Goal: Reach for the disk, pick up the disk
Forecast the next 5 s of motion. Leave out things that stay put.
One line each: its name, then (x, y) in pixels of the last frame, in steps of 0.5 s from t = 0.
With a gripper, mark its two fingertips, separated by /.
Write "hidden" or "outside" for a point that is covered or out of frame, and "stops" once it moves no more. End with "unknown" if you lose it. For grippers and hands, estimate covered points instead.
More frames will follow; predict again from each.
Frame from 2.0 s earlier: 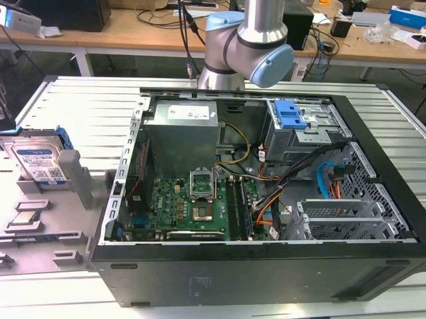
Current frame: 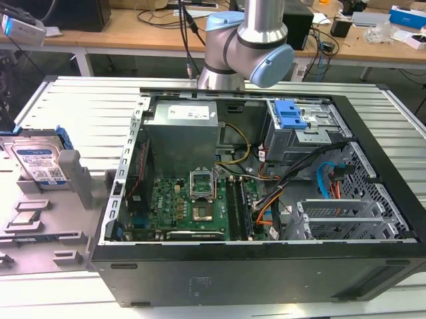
black two-finger gripper: (11, 130)/(0, 135) (11, 130)/(0, 136) (11, 130)/(0, 136) (14, 126)/(1, 137) (17, 122)/(1, 139) (19, 119)/(3, 137) (20, 117)/(5, 135) (22, 116)/(7, 134) (23, 119)/(9, 135) (25, 121)/(10, 138) (26, 123)/(12, 140)

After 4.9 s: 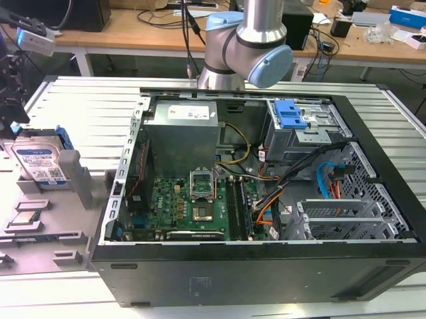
black two-finger gripper: (26, 122)/(11, 140) (27, 124)/(13, 142) (28, 126)/(14, 143) (30, 127)/(16, 144) (32, 127)/(19, 144) (33, 125)/(20, 142) (32, 126)/(19, 143) (31, 130)/(18, 146) (32, 133)/(20, 150) (31, 137)/(20, 154) (30, 140)/(20, 157)

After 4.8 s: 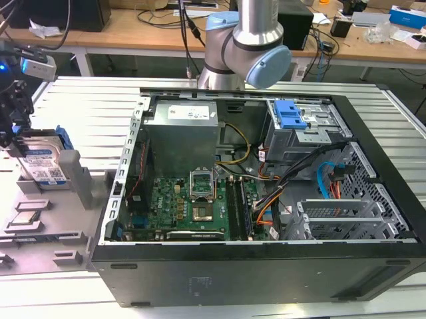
hard disk in blue caddy: (41, 159) (40, 159) (40, 159) (40, 159) (40, 159) (40, 159) (39, 156) (37, 151) (35, 148) (33, 143) (32, 139)
black two-finger gripper: (31, 139)/(19, 157) (29, 141)/(21, 156) (29, 142)/(21, 156) (29, 142)/(21, 156) (29, 142)/(21, 156) (29, 142)/(21, 156) (27, 138)/(20, 152) (24, 134)/(17, 148) (22, 130)/(15, 144) (19, 124)/(12, 139) (17, 119)/(9, 134)

